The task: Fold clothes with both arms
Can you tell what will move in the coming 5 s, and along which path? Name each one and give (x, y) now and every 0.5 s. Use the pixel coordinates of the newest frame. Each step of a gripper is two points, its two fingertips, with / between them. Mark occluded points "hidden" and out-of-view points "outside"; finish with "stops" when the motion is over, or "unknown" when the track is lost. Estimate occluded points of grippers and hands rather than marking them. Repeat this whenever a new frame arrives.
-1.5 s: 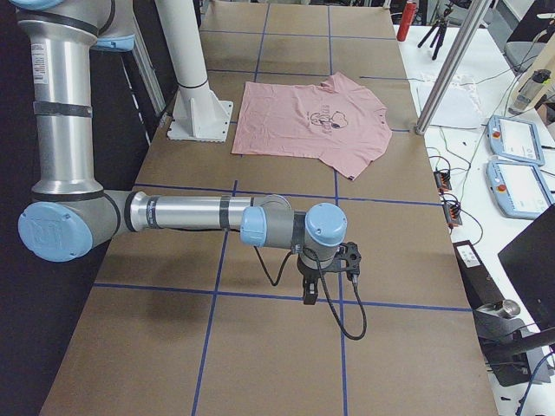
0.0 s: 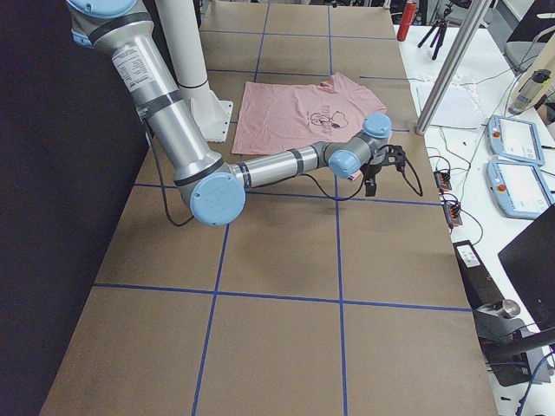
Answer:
robot's left gripper: (338, 2)/(334, 10) (341, 6)/(337, 13) (342, 7)/(337, 14) (341, 7)/(337, 14) (341, 7)/(337, 14) (341, 7)/(337, 14) (341, 7)/(336, 14) (340, 8)/(336, 15) (340, 8)/(336, 15) (344, 9)/(340, 16) (346, 32)/(346, 39)
robot's right gripper: (365, 175)/(368, 196) (356, 164)/(359, 181) (352, 168)/(355, 184) (352, 171)/(354, 185) (352, 175)/(353, 183) (353, 173)/(353, 173) (346, 145)/(346, 145) (352, 126)/(352, 126) (355, 124)/(355, 126) (352, 115)/(357, 129) (345, 117)/(348, 130)

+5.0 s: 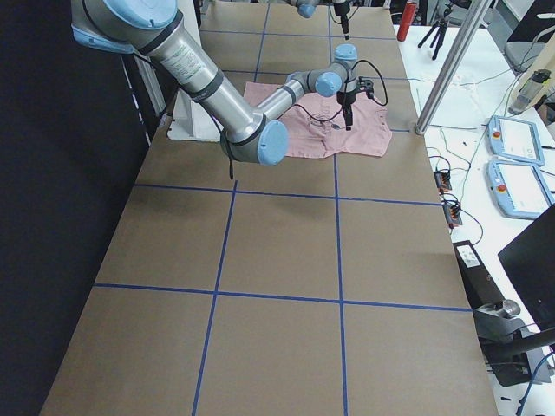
robot's left gripper: (346, 34)/(347, 41) (341, 61)/(345, 69) (338, 68)/(342, 77) (337, 71)/(340, 79) (338, 74)/(340, 79) (339, 75)/(339, 75) (342, 92)/(342, 92) (349, 101)/(349, 101) (348, 99)/(351, 102) (329, 83)/(334, 90) (313, 62)/(314, 69)
robot's right gripper: (345, 117)/(348, 130) (343, 129)/(345, 144) (343, 135)/(345, 151) (342, 135)/(345, 151) (343, 135)/(345, 150) (343, 135)/(345, 150) (342, 134)/(344, 150) (342, 134)/(344, 150) (340, 141)/(343, 157) (321, 137)/(320, 153) (275, 136)/(270, 151)

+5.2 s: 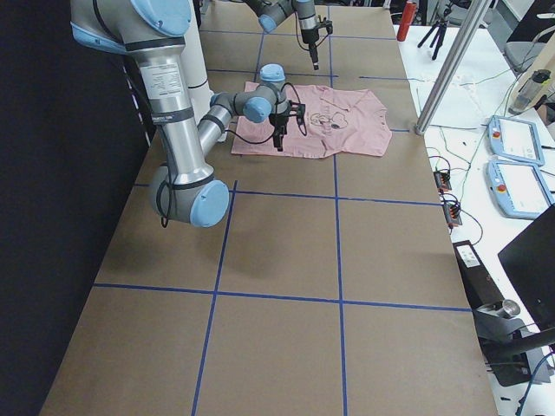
robot's left gripper: (311, 60)/(312, 67) (310, 59)/(311, 66) (310, 59)/(311, 66) (310, 59)/(311, 66) (310, 60)/(311, 67) (302, 66)/(305, 73) (269, 79)/(275, 87) (249, 82)/(255, 91) (245, 84)/(251, 92) (245, 87)/(249, 92) (246, 88)/(246, 88)
robot's right gripper: (262, 137)/(257, 152) (240, 146)/(233, 160) (234, 147)/(228, 160) (236, 150)/(232, 159) (236, 155)/(235, 155) (239, 144)/(239, 145) (244, 139)/(244, 140) stops

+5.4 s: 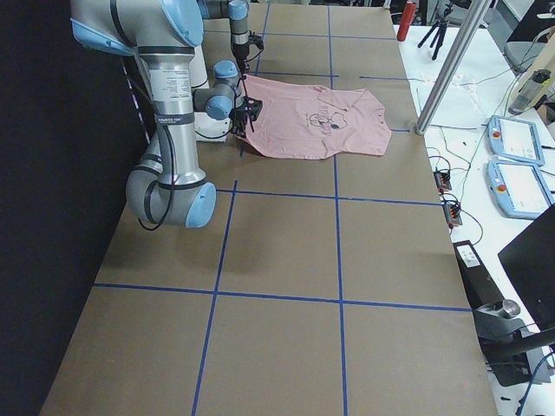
pink printed T-shirt: (310, 119) (304, 120) (298, 120) (292, 121) (300, 121) (307, 120) (314, 120) stops
robot's left gripper: (242, 79)/(242, 79) (224, 67)/(224, 67) (229, 59)/(229, 59) (262, 59)/(262, 59) (305, 66)/(305, 67) (326, 72)/(326, 72) (328, 76)/(328, 76) (330, 77)/(330, 77) (330, 73)/(333, 77) (328, 65)/(332, 73) (326, 62)/(330, 69)
robot's right gripper: (241, 138)/(241, 138) (214, 136)/(214, 136) (221, 124)/(221, 125) (284, 125)/(284, 126) (323, 134)/(323, 134) (344, 140)/(344, 140) (355, 143)/(355, 143) (355, 137)/(355, 137) (353, 135)/(353, 141) (329, 129)/(330, 146) (294, 141)/(291, 156)

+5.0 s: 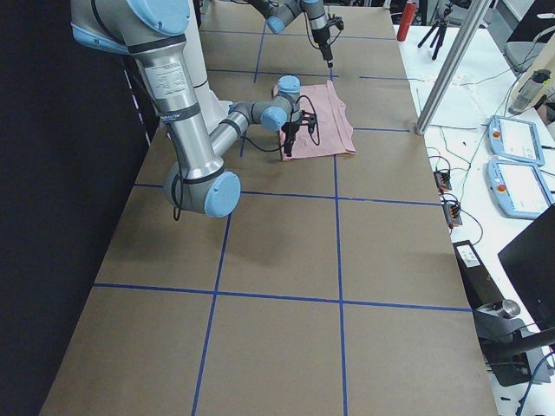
pink printed T-shirt: (314, 120) (314, 120) (314, 120) (314, 121) (300, 129) (286, 138) (277, 143) (270, 145) stops
robot's left gripper: (326, 62)/(330, 69) (325, 61)/(330, 67) (325, 60)/(330, 67) (325, 60)/(330, 66) (325, 60)/(329, 66) (324, 60)/(329, 67) (323, 61)/(327, 67) (304, 77)/(311, 82) (267, 96)/(276, 104) (256, 100)/(264, 108) (258, 104)/(262, 108)
robot's right gripper: (293, 141)/(290, 156) (289, 146)/(286, 160) (289, 150)/(286, 163) (287, 156)/(287, 158) (282, 160)/(282, 160) (250, 169)/(250, 170) (217, 171)/(217, 171) (227, 154)/(224, 164) (257, 134)/(252, 151) (264, 131)/(259, 148) (265, 131)/(259, 148)

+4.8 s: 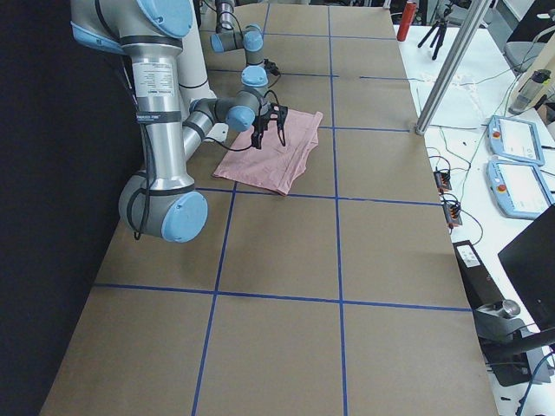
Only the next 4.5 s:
pink printed T-shirt: (270, 146) (271, 145) (273, 143) (284, 133) (296, 129) (308, 125) (313, 123) stops
robot's left gripper: (256, 102)/(263, 109) (261, 106)/(261, 106) (275, 101)/(275, 101) (305, 89)/(305, 89) (337, 87)/(337, 87) (352, 97)/(352, 97) (352, 96)/(357, 101) (325, 78)/(333, 85) (271, 87)/(282, 93) (247, 96)/(259, 104)
robot's right gripper: (265, 131)/(259, 148) (265, 131)/(259, 148) (266, 131)/(260, 149) (267, 131)/(261, 148) (269, 130)/(263, 147) (272, 130)/(266, 148) (274, 132)/(268, 150) stops

